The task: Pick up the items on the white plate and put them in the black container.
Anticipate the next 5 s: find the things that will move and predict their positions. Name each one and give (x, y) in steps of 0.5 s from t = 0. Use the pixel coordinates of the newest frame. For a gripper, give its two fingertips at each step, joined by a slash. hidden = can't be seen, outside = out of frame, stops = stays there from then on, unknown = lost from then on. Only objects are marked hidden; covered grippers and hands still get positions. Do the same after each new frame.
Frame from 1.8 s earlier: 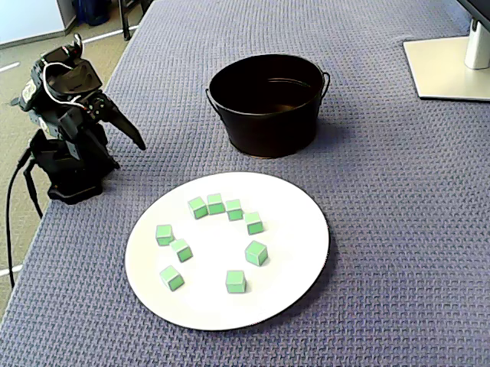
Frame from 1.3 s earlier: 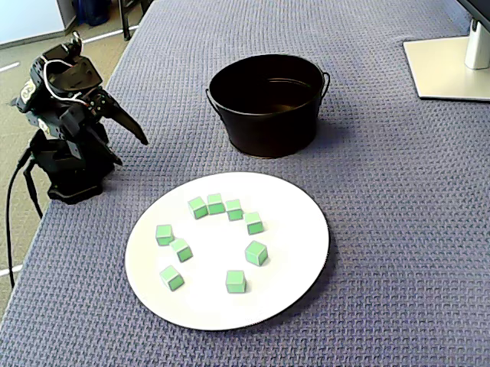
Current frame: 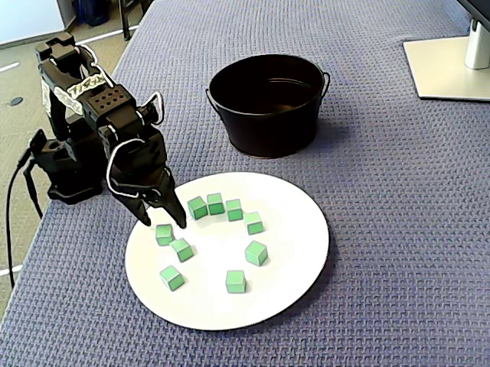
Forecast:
green cube: (164, 235) (162, 235) (156, 228) (181, 173) (229, 96) (233, 77) hidden hidden hidden hidden hidden
black robot gripper: (149, 226)/(184, 228) (146, 232)/(176, 231) (143, 229)/(166, 229) (172, 177)/(191, 169) (220, 104)/(235, 83) (223, 84)/(237, 64) (228, 98)/(249, 71) (213, 156)/(245, 141) (189, 193)/(219, 202) (175, 198)/(196, 225) (187, 200)/(205, 221)

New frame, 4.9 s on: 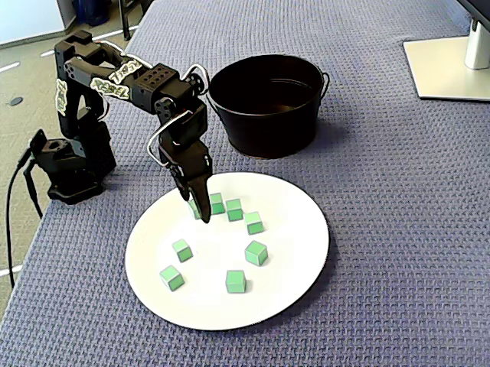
green cube: (198, 207) (194, 204) (215, 139) (261, 72) (287, 104) (294, 107) stops
green cube: (215, 203) (215, 203) (215, 203) (215, 203) (215, 203) (215, 203) (215, 203) (214, 205) (219, 156) (253, 93) (282, 113)
black robot gripper: (187, 200)/(207, 222) (187, 198)/(199, 214) (206, 139)/(223, 142) (243, 73)/(266, 51) (232, 118)/(262, 86) (197, 174)/(233, 149) (194, 201)/(229, 183) (198, 213)/(227, 198) (207, 160)/(227, 146) (231, 77)/(253, 53) (245, 88)/(271, 61)

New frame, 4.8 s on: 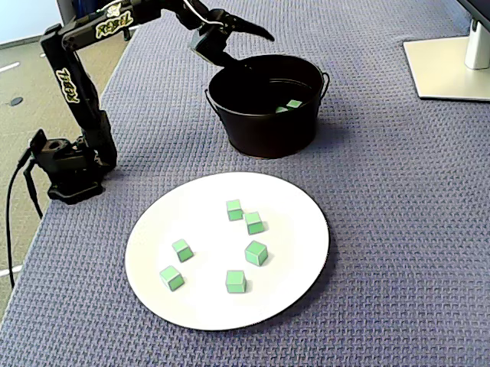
green cube: (234, 209) (234, 209) (234, 209) (234, 209) (234, 209) (225, 200) (253, 42) hidden hidden hidden hidden
black robot gripper: (250, 69)/(273, 40) (238, 116)/(268, 93) (226, 164)/(263, 146) (214, 211)/(258, 199) (218, 212)/(247, 206) (214, 201)/(234, 200) (248, 51)/(259, 34) (239, 71)/(268, 40) (229, 133)/(270, 105) (222, 214)/(266, 205) (225, 227)/(270, 221)

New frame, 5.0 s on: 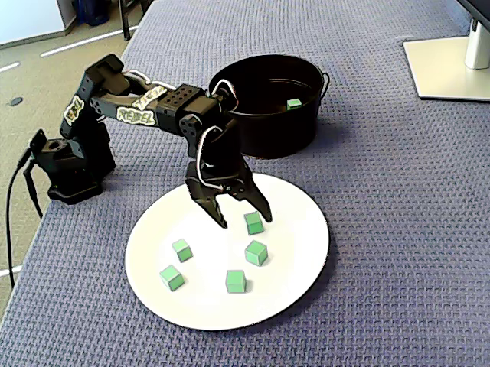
green cube: (253, 222) (252, 223) (241, 197) (238, 97) (253, 63) (270, 105) (272, 111) stops
black robot gripper: (226, 228)/(270, 222) (231, 231)/(266, 226) (231, 204)/(251, 198) (227, 104)/(246, 85) (242, 70)/(262, 56) (248, 76)/(275, 45) (179, 139)/(218, 100) (150, 207)/(199, 195) (153, 237)/(200, 216) (158, 253)/(205, 230) (159, 257)/(202, 236)

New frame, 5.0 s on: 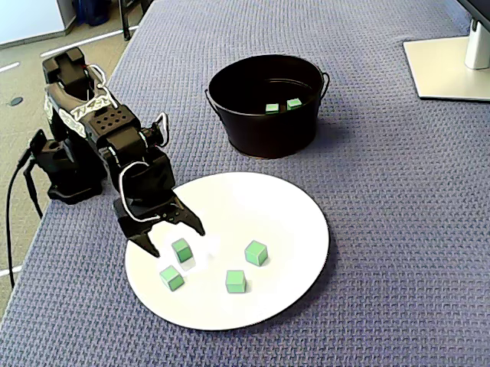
green cube: (181, 250) (167, 255) (179, 231) (251, 32) (265, 87) hidden hidden hidden hidden hidden hidden
green cube: (171, 278) (171, 278) (171, 278) (171, 278) (171, 278) (171, 278) (171, 278) (171, 278) (170, 276) (165, 268) hidden
black robot gripper: (158, 256)/(204, 235) (159, 263)/(179, 255) (170, 239)/(190, 233) (247, 42)/(259, 25) (255, 91)/(271, 78) (220, 72)/(263, 31) (129, 209)/(162, 253) (142, 258)/(168, 300) (153, 259)/(175, 289) (155, 259)/(172, 278) outside

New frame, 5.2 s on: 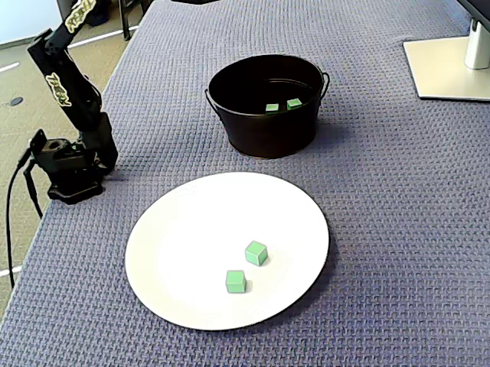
green cube: hidden (260, 79) (242, 115) (242, 115) (242, 115) (242, 115) (242, 115) (242, 115) (242, 115) (241, 116) (237, 116)
green cube: (256, 253) (256, 253) (256, 253) (256, 253) (256, 253) (255, 252) (245, 249) (241, 247) hidden (252, 100) (252, 114)
black robot gripper: outside (251, 79)/(272, 56) (250, 77)/(286, 31) (242, 136)/(281, 110) (233, 196)/(276, 189) (228, 244)/(269, 252) (232, 248)/(255, 255) (232, 248)/(250, 255) outside (240, 105)/(260, 91) (246, 71)/(277, 30)

